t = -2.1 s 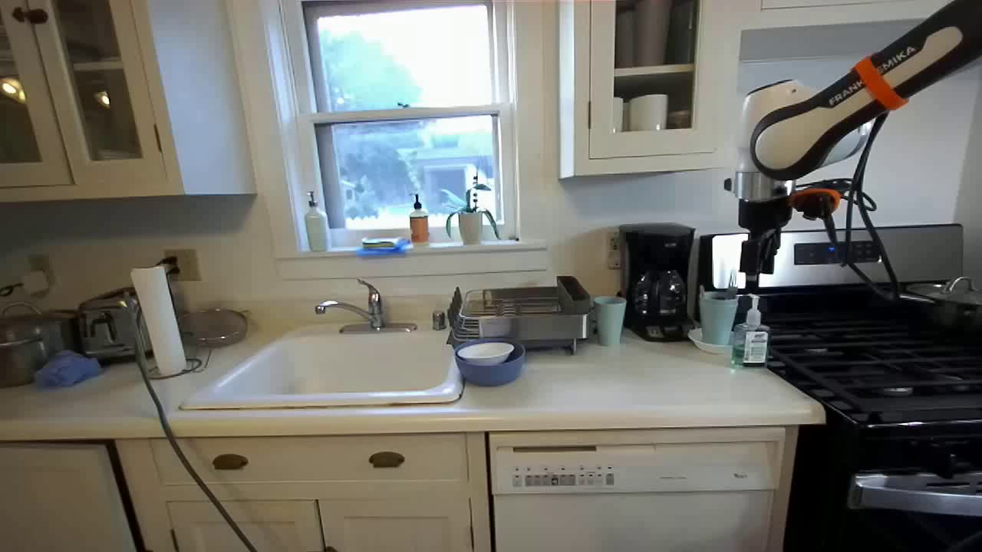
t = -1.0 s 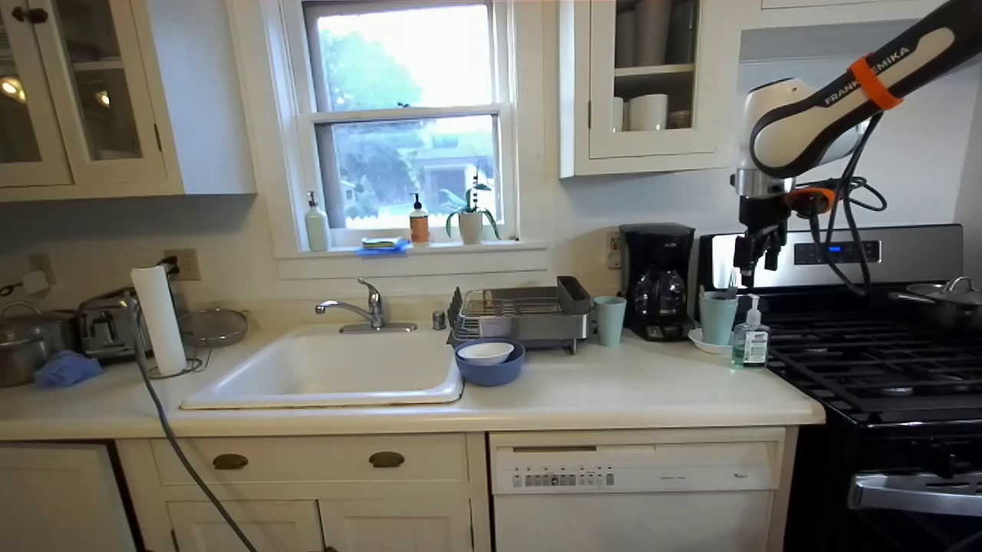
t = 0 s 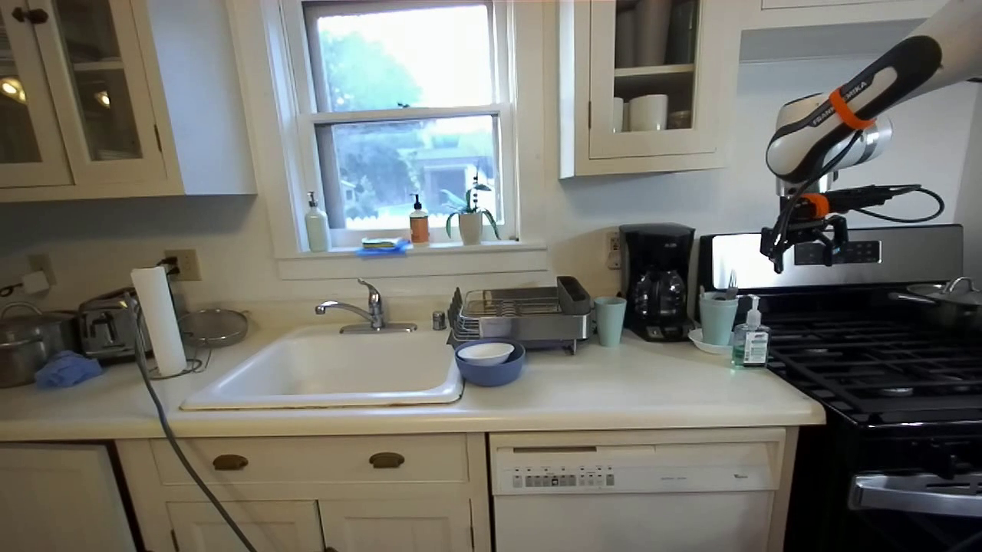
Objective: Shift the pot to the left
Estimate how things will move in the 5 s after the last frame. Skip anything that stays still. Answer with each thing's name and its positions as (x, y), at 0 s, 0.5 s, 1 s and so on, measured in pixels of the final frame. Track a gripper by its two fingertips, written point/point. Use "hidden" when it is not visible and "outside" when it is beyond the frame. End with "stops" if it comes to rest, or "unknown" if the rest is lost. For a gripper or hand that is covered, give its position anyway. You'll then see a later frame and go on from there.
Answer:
gripper: (825, 264)/(779, 272) (891, 255)/(838, 258) (909, 254)/(854, 256) (910, 254)/(855, 257) (907, 254)/(853, 254) (901, 254)/(855, 250) (905, 263)/(871, 254) (913, 272)/(888, 259) (942, 273)/(911, 263) (944, 273)/(912, 265) (942, 288)/(908, 282)

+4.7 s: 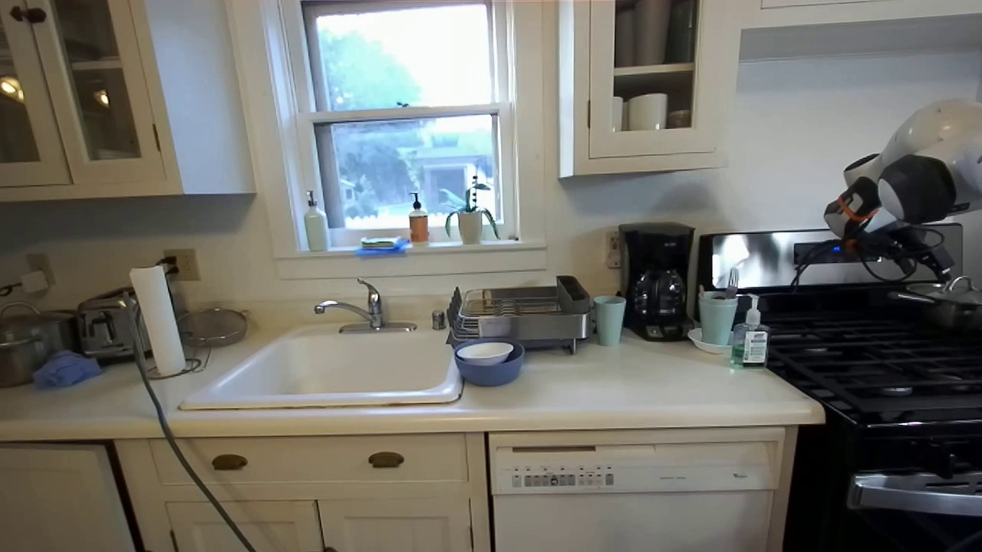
gripper: (944, 279)/(911, 271) (942, 294)/(907, 290) (935, 300)/(903, 296) (927, 300)/(895, 296) (911, 309)/(897, 306) (905, 304)/(905, 304) (910, 304)/(902, 302) (920, 299)/(892, 295) (924, 297)/(890, 294) (918, 303)/(898, 301) (911, 302)/(898, 301)

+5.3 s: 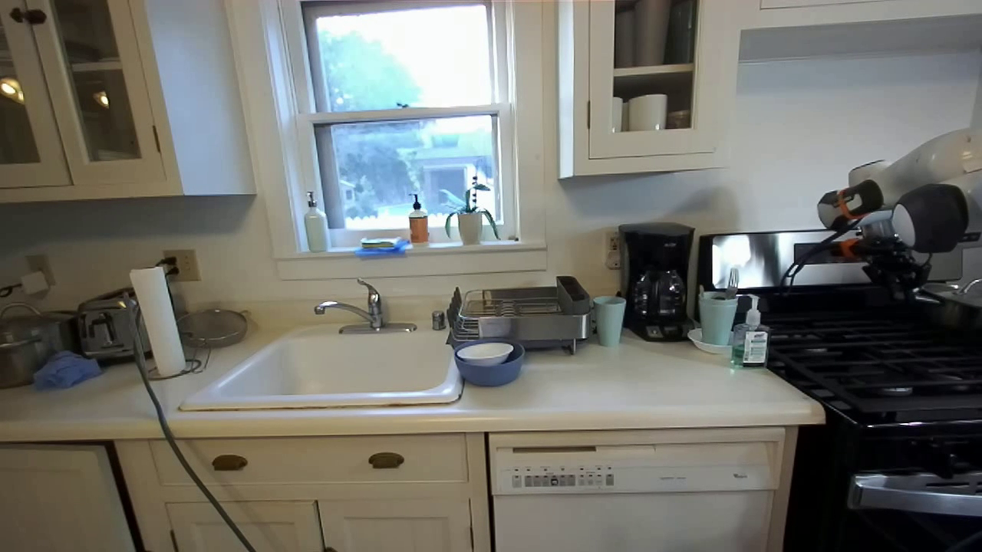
steel saucepan: (959, 311) (956, 311) (953, 310) (948, 310) (939, 310) (927, 310) (912, 310) (901, 312) (893, 316) (886, 320) (881, 322)
glass pot lid: (964, 294) (966, 296) (969, 297) (971, 298) (971, 301) (971, 306) (969, 313) stops
gripper: (911, 301)/(898, 300) (915, 296)/(902, 296) (927, 294)/(912, 294) (942, 301)/(926, 301) (942, 302)/(925, 303) (935, 318)/(918, 318) (940, 314)/(923, 315) (948, 316)/(931, 317) (971, 326)/(954, 328) outside/(969, 335) outside/(970, 336)

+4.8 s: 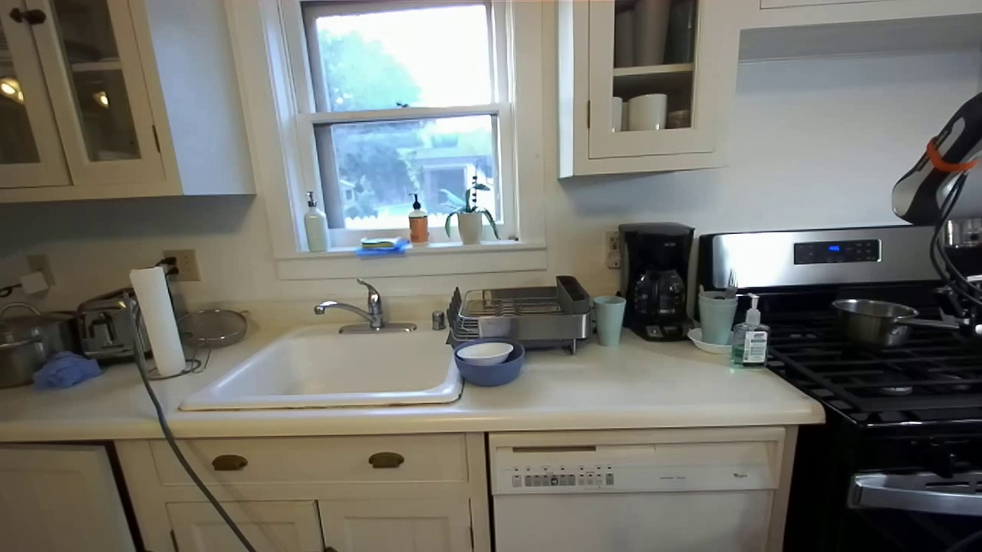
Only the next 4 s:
steel saucepan: (882, 322) (878, 322) (845, 319) (815, 319) stops
gripper: outside/(970, 336) (976, 336)/(962, 338) (939, 337)/(926, 338) (902, 334)/(891, 335) (898, 331)/(886, 332) (890, 330)/(876, 331) (886, 328)/(872, 328) (893, 327)/(869, 328) (921, 318)/(874, 320)

